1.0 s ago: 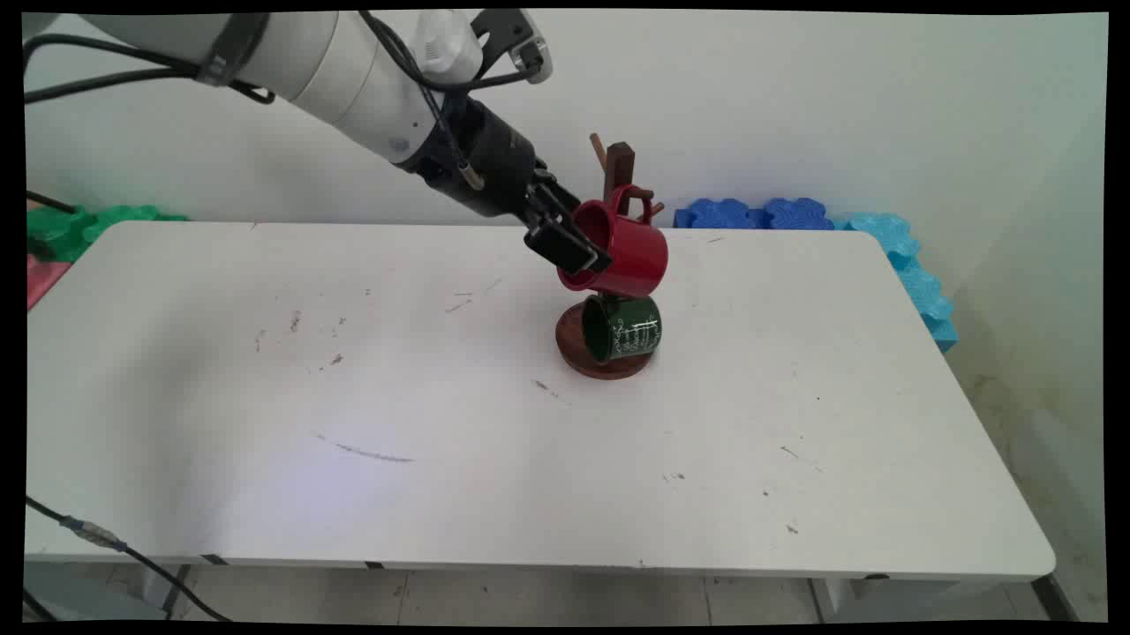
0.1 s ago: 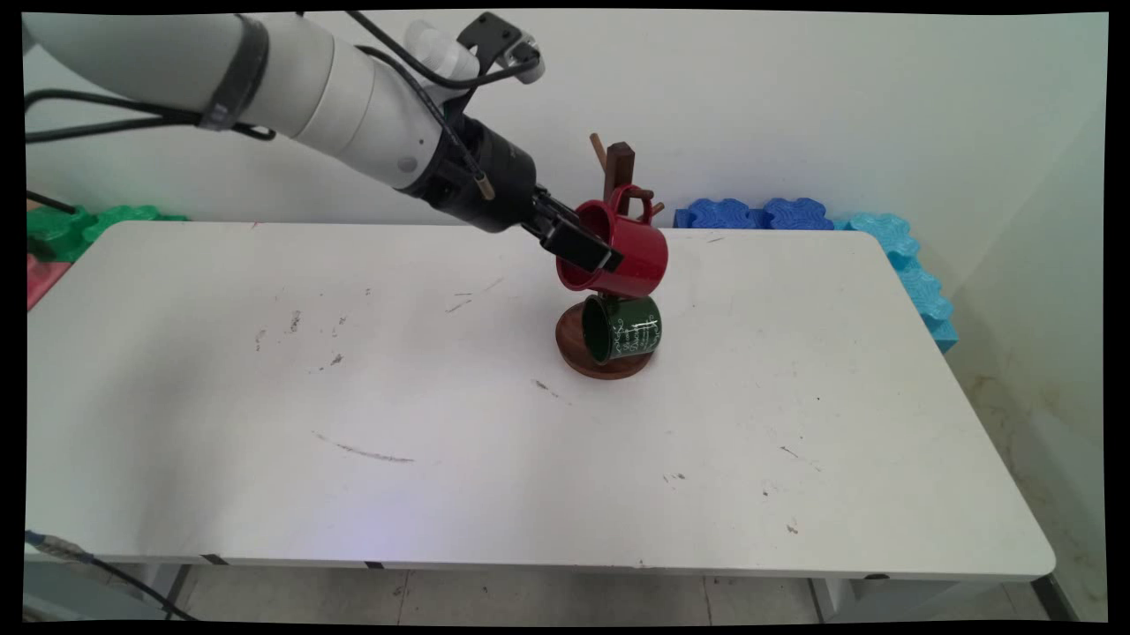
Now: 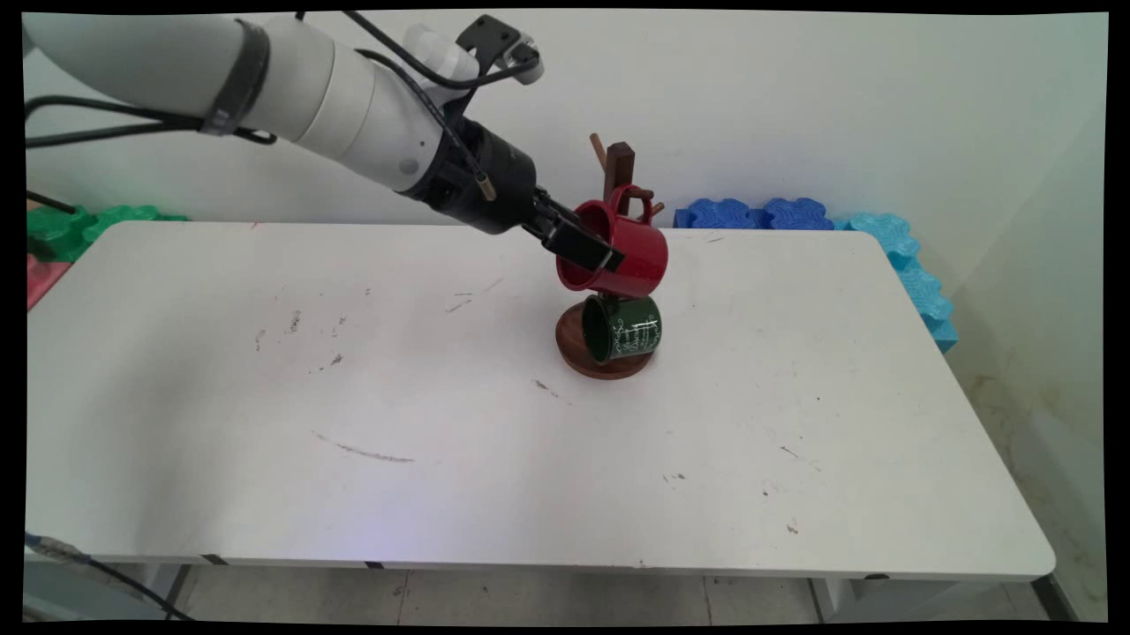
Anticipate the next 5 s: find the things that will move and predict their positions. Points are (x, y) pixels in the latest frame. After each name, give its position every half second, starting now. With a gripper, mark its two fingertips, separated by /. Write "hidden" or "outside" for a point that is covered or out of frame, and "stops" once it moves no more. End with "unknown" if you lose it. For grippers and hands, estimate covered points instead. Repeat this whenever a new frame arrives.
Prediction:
red mug: (614, 247) (614, 247) (614, 247) (614, 247) (614, 246) (614, 243) (618, 243) (625, 243) (637, 242) (647, 250) (646, 263)
black robot gripper: (618, 263)/(599, 233) (628, 267)/(606, 237) (639, 272)/(616, 242) (647, 273)/(624, 247) (636, 266)/(629, 256) (637, 264)/(631, 257) (641, 263)/(636, 256) (649, 263)/(644, 256) (662, 263)/(657, 256) (670, 273)/(665, 265) (669, 289)/(664, 280)

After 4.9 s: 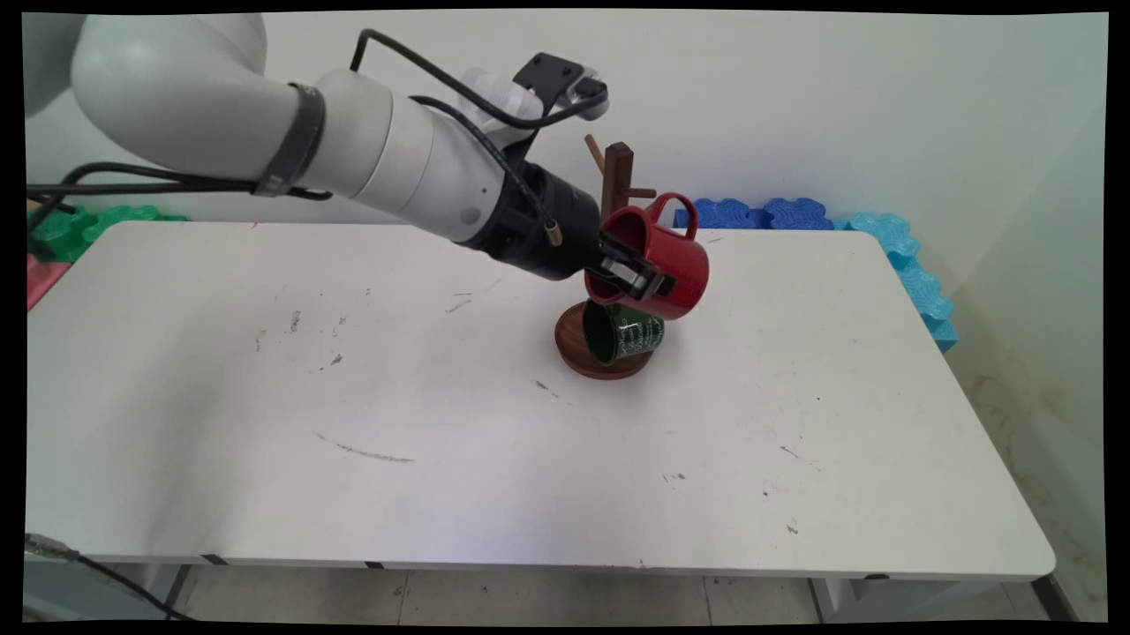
red mug: (650, 261) (622, 278) (567, 297) (501, 300) (464, 277) (457, 269) (450, 261) (447, 256) (457, 264) (463, 271) (463, 278)
black robot gripper: (673, 286)/(667, 277) (641, 307)/(637, 298) (580, 327)/(580, 318) (506, 330)/(508, 321) (464, 309)/(466, 300) (456, 299)/(457, 291) (447, 290)/(448, 282) (441, 284)/(443, 277) (449, 291)/(451, 284) (454, 297)/(456, 290) (451, 302)/(453, 295)

